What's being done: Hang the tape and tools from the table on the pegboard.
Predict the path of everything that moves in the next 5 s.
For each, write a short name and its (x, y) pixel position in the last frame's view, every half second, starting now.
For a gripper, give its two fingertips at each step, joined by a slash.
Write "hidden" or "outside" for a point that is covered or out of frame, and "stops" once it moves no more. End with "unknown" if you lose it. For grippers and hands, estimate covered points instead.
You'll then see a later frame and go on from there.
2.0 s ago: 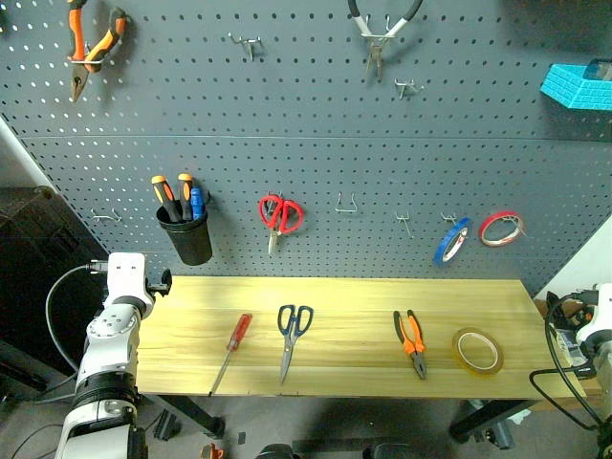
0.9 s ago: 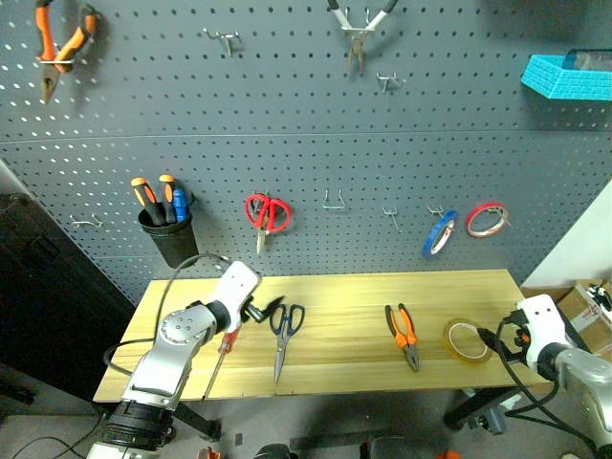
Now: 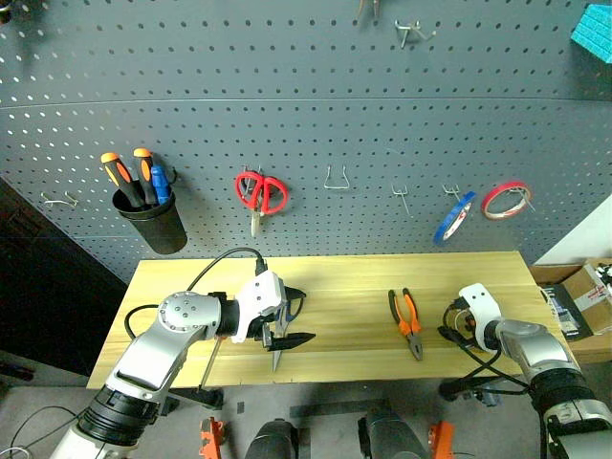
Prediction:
yellow tape roll: (474, 326) (471, 325) (472, 305) (426, 231) (415, 215) (388, 216) (389, 215) (389, 214) (393, 216) (405, 215) (402, 214)
small orange and black pliers: (407, 323) (403, 324) (407, 324) (406, 324) (408, 325) (404, 325) (403, 325) (403, 324) (404, 325) (348, 220) (330, 120)
left gripper: (307, 295)/(317, 335) (308, 289)/(318, 329) (303, 277)/(316, 316) (299, 255)/(318, 291) (297, 245)/(316, 281) (290, 244)/(308, 280) (290, 252)/(306, 289) (291, 260)/(304, 297) (287, 260)/(302, 296) (243, 249)/(268, 272) (260, 240)/(286, 266)
right gripper: (438, 329)/(463, 317) (449, 325)/(461, 319) (453, 318)/(464, 313) (399, 257)/(407, 247) (393, 247)/(407, 235) (376, 292)/(408, 271) (381, 305)/(413, 294) (386, 319)/(418, 317) (396, 323)/(411, 321) (337, 227)/(357, 221) (321, 133)/(339, 128)

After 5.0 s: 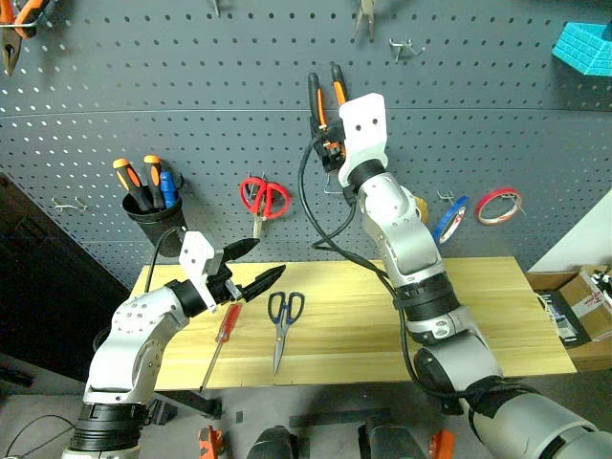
small orange and black pliers: (330, 120) (320, 124) (330, 147) (339, 162) (346, 169) stops
blue-handled scissors: (283, 324) (281, 323) (283, 320) (286, 319) (287, 318) (288, 317) (288, 313) (283, 279) (276, 239) (270, 198) (267, 201)
left gripper: (260, 240)/(286, 266) (266, 237)/(291, 263) (262, 234)/(289, 259) (257, 246)/(286, 266) (251, 296)/(280, 308) (267, 322)/(294, 328) (275, 324)/(286, 326) (270, 294)/(280, 298) (262, 257)/(274, 263) (255, 220)/(267, 229) (239, 256)/(254, 263)
right gripper: (321, 133)/(339, 128) (311, 137)/(330, 132) (315, 151)/(347, 142) (320, 195)/(355, 180) (322, 277)/(352, 251) (330, 303)/(358, 274) (330, 314)/(356, 283) (339, 306)/(364, 272) (347, 299)/(371, 260) (355, 292)/(378, 248) (344, 296)/(368, 255)

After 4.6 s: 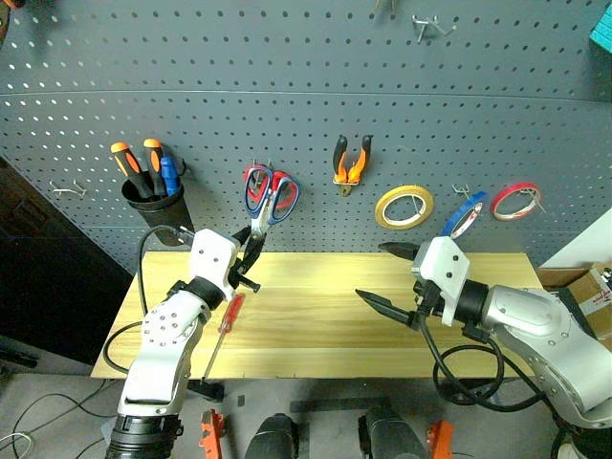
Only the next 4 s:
yellow tape roll: (404, 207) (402, 206) (400, 206) (398, 205) (402, 206) (418, 208) (421, 208) hidden (409, 225)
small orange and black pliers: (350, 165) (348, 165) (345, 165) (343, 164) (346, 164) (359, 165) (358, 165) (355, 171) (355, 186)
blue-handled scissors: (268, 202) (267, 200) (265, 199) (264, 197) (266, 198) (276, 196) (277, 197) (278, 201) (282, 213)
red-handled screwdriver: (227, 326) (225, 327) (223, 328) (215, 317) (202, 288) (168, 164) (131, 130) (145, 183) (158, 198)
left gripper: (254, 225)/(266, 232) (235, 264)/(251, 271) (216, 304)/(237, 309) (209, 312)/(224, 315) (199, 285)/(209, 288) (168, 168)/(181, 169) (130, 124)/(149, 120) (156, 168)/(184, 165) (185, 229)/(227, 233)
right gripper: (355, 290)/(378, 246) (341, 298)/(365, 257) (327, 306)/(352, 268) (319, 308)/(342, 266) (315, 312)/(330, 259) (319, 280)/(337, 230) (318, 249)/(338, 200) (328, 251)/(351, 207) (361, 273)/(388, 243)

